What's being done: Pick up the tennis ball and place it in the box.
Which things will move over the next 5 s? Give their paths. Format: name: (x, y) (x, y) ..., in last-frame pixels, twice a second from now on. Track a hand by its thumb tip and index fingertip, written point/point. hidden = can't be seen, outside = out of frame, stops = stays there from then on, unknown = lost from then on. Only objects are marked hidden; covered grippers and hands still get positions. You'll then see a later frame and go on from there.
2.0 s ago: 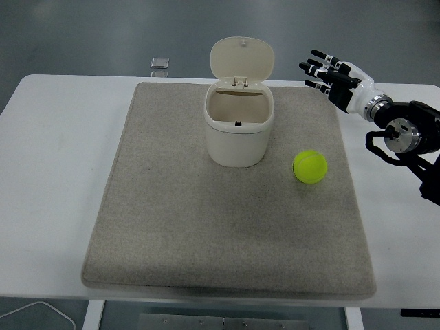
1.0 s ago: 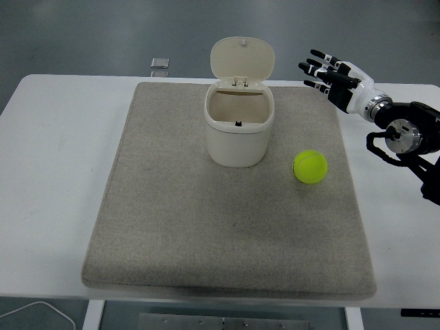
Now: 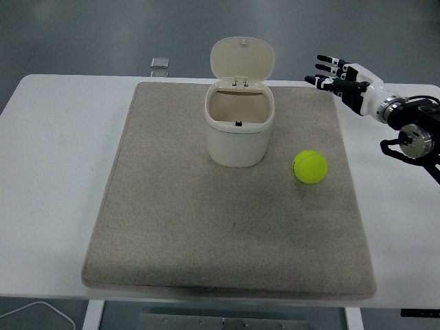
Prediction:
black and white robot hand: (306, 79)/(318, 57) (323, 92)/(331, 62) (324, 124)/(315, 81) (315, 156)/(294, 110) (324, 163)/(299, 118) (322, 176)/(296, 133) (318, 183)/(290, 142) (314, 186)/(287, 145) (311, 189)/(284, 150) (310, 188)/(286, 158) (313, 187)/(288, 157)

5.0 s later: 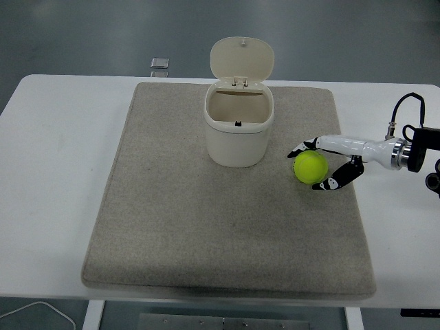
yellow-green tennis ball: (311, 167) (312, 166) (311, 146) (299, 111) (265, 97) (249, 93) (248, 95) (249, 110) (247, 124) stops
black and white robot hand: (313, 187)/(288, 157) (313, 185)/(290, 159) (311, 166)/(288, 140) (298, 133)/(274, 103) (264, 120)/(241, 89) (246, 115)/(227, 83) (244, 116)/(226, 85) (249, 116)/(227, 78) (252, 125)/(228, 88) (287, 124)/(259, 88) (302, 90)/(290, 57)

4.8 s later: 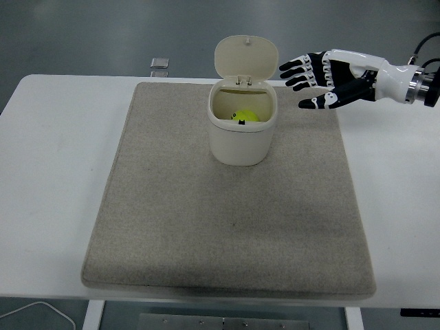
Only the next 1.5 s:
black and white robot hand: (300, 105)/(280, 68) (306, 67)/(305, 40) (308, 68)/(314, 49) (307, 73)/(314, 52)

